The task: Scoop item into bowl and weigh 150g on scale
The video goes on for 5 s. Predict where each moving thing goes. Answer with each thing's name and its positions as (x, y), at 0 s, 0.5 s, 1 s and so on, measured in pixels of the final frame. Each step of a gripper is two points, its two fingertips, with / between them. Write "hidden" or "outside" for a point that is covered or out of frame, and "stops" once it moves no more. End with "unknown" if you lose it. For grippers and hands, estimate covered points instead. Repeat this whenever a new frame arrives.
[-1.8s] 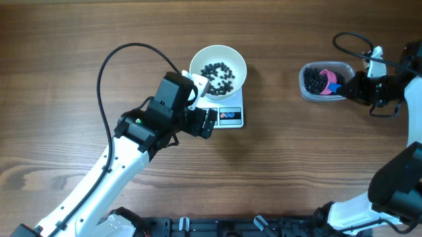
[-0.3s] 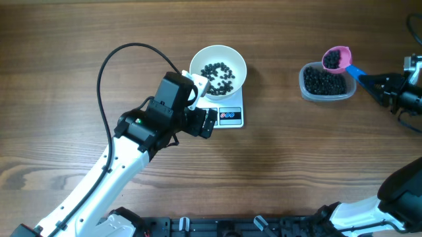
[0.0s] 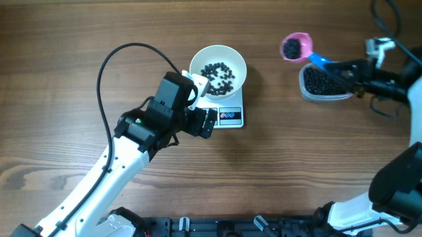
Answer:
pink scoop with blue handle: (303, 51) (237, 55) (230, 49) (260, 41) (295, 34) (329, 28) (342, 34) (344, 8) (339, 52) (341, 77) (333, 82)
robot's right gripper: (326, 68)/(326, 69) (255, 67)/(256, 67) (246, 62)/(247, 61) (249, 55)/(251, 54) (244, 58)/(245, 57) (339, 44)/(341, 45) (347, 50)/(348, 50) (352, 22)/(353, 22) (346, 76)/(347, 76) (350, 85)/(352, 85) (342, 87)/(344, 87)

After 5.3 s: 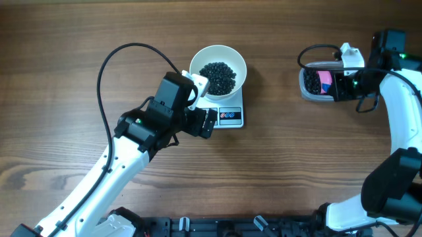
pink scoop with blue handle: (326, 83) (324, 85) (325, 85) (329, 84) (322, 76) (293, 53) (263, 46) (234, 53) (221, 56) (223, 56) (260, 43)
robot's right gripper: (330, 92)/(331, 92) (328, 96)/(329, 95) (335, 95)/(336, 95) (338, 95)/(339, 95) (353, 91)/(354, 92) (351, 76)/(351, 76) (262, 61)/(262, 62) (244, 65)/(245, 65) (241, 67)/(242, 67) (245, 62)/(246, 61) (237, 64)/(238, 63)

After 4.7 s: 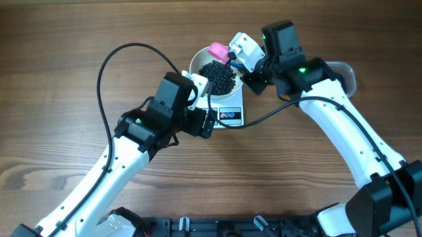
pink scoop with blue handle: (224, 56) (292, 32) (314, 52) (324, 84) (324, 84) (322, 84) (328, 78) (335, 73) (291, 54) (237, 52) (225, 51)
robot's right gripper: (242, 68)/(243, 67) (279, 44)/(281, 43) (347, 90)/(348, 89) (330, 93)/(331, 93) (329, 92)/(330, 92) (329, 93)/(330, 92) (343, 91)/(344, 91) (351, 85)/(352, 86) (337, 68)/(337, 69) (254, 67)/(255, 67) (242, 63)/(243, 62)

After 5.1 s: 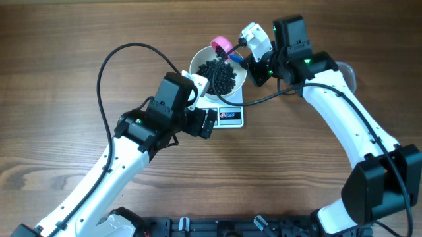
pink scoop with blue handle: (226, 50) (261, 39) (296, 27) (329, 59) (342, 72) (332, 78) (321, 82) (322, 84) (324, 85) (327, 81) (326, 74)
robot's right gripper: (243, 63)/(244, 62) (239, 67)/(240, 66) (276, 45)/(277, 44) (341, 83)/(343, 83) (352, 88)/(353, 88) (334, 89)/(335, 88) (322, 96)/(323, 95) (328, 94)/(329, 94) (332, 94)/(333, 94) (340, 93)/(341, 93) (346, 90)/(347, 90)

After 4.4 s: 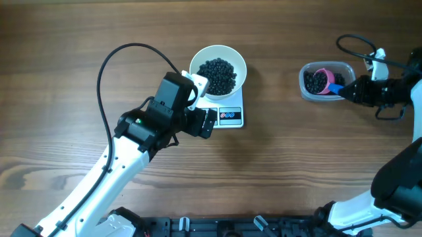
pink scoop with blue handle: (328, 83) (326, 75) (325, 67) (302, 53) (260, 42) (234, 48) (228, 52) (227, 55) (227, 59) (226, 51) (228, 36)
robot's right gripper: (340, 93)/(341, 93) (347, 90)/(347, 90) (344, 87)/(345, 88) (337, 71)/(338, 72) (266, 54)/(267, 54) (248, 60)/(249, 60) (250, 63)/(251, 62) (242, 70)/(243, 69) (241, 70)/(242, 70) (246, 63)/(247, 62) (244, 63)/(245, 62)

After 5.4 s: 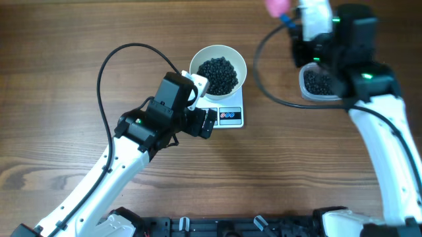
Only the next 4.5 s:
pink scoop with blue handle: (280, 9) (259, 29) (237, 48) (222, 65) (215, 78) (221, 63) (225, 56) (229, 52) stops
robot's right gripper: (291, 31)/(292, 30) (252, 40)/(254, 39) (242, 66)/(243, 65) (239, 77)/(240, 76) (231, 87)/(232, 86) (236, 75)/(237, 75) (244, 64)/(245, 63) stops

